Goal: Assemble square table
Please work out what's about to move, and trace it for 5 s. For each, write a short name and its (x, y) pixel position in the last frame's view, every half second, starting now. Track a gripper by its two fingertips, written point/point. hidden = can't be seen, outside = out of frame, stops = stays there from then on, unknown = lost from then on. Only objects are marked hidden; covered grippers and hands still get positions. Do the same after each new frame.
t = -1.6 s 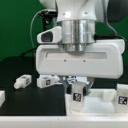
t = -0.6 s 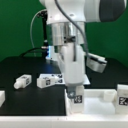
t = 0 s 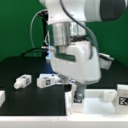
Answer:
gripper: (68, 92)/(80, 98) (64, 94)/(86, 97) (65, 95)/(86, 96) (70, 95)/(80, 97) (76, 94)/(78, 98) (79, 94)/(79, 99) (73, 92)/(89, 99) (64, 95)/(90, 97) (70, 95)/(82, 97) (74, 95)/(77, 98) (76, 95)/(77, 98)

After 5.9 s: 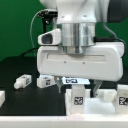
white table leg: (78, 99) (78, 99) (78, 99) (78, 99) (78, 99) (77, 99) (77, 99) (77, 99) (76, 99) (75, 99) (76, 99)
gripper: (65, 94)/(92, 96) (67, 95)/(92, 96) (74, 95)/(84, 97) (78, 94)/(81, 98) (79, 94)/(79, 98) (74, 92)/(80, 100) (68, 91)/(88, 98) (69, 94)/(95, 97) (71, 94)/(82, 97) (70, 94)/(81, 96) (66, 82)/(87, 86)

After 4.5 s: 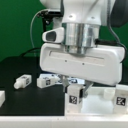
gripper: (70, 94)/(81, 96) (66, 82)/(87, 86) (64, 82)/(89, 86) (64, 82)/(89, 86) (71, 80)/(93, 84) (74, 80)/(92, 85) (84, 81)/(92, 87) (86, 81)/(90, 88) (87, 81)/(90, 89) (87, 89)/(90, 98) (88, 91)/(89, 95)

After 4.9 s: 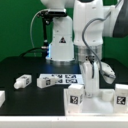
white table leg: (76, 99) (75, 98) (79, 98) (83, 97) (107, 95) (103, 86) (102, 82) (96, 80) (92, 78) (94, 80) (105, 84)
white table leg: (121, 99) (120, 98) (116, 92) (112, 89) (108, 81) (87, 78) (75, 77) hidden (57, 77) (58, 80) (70, 83)
white square tabletop: (95, 103) (93, 103) (87, 100) (83, 98) (84, 97) (77, 95) (74, 94) (70, 94) (72, 94) (79, 97) (91, 101)
gripper: (88, 91)/(89, 95) (88, 93)/(88, 93) (74, 88)/(74, 89) (65, 89)/(66, 90) (59, 92)/(61, 92) (51, 94)/(53, 93) (49, 95)/(50, 95) (66, 99)/(67, 99) (70, 100)/(70, 99) (80, 104)/(80, 103) (91, 109)/(91, 108)

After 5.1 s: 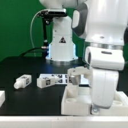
white square tabletop: (94, 102) (96, 103) (96, 103) (96, 103) (96, 103) stops
gripper: (94, 112)/(94, 111) (100, 114)/(99, 113) (101, 111)/(100, 110) (101, 112)/(100, 111) (100, 114)/(100, 113) (100, 116)/(98, 111) (100, 118)/(97, 107) (94, 100)/(102, 94) (75, 86)/(94, 84) (55, 75)/(81, 76) (32, 74)/(56, 76)

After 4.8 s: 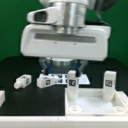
gripper: (49, 75)/(75, 77) (28, 72)/(50, 74) (26, 73)/(44, 75) (26, 69)/(43, 72) (35, 70)/(50, 74) (34, 73)/(49, 78) (37, 75)/(52, 80) (39, 76)/(52, 81) (39, 76)/(52, 81) (42, 77)/(55, 83) (46, 79)/(51, 81)

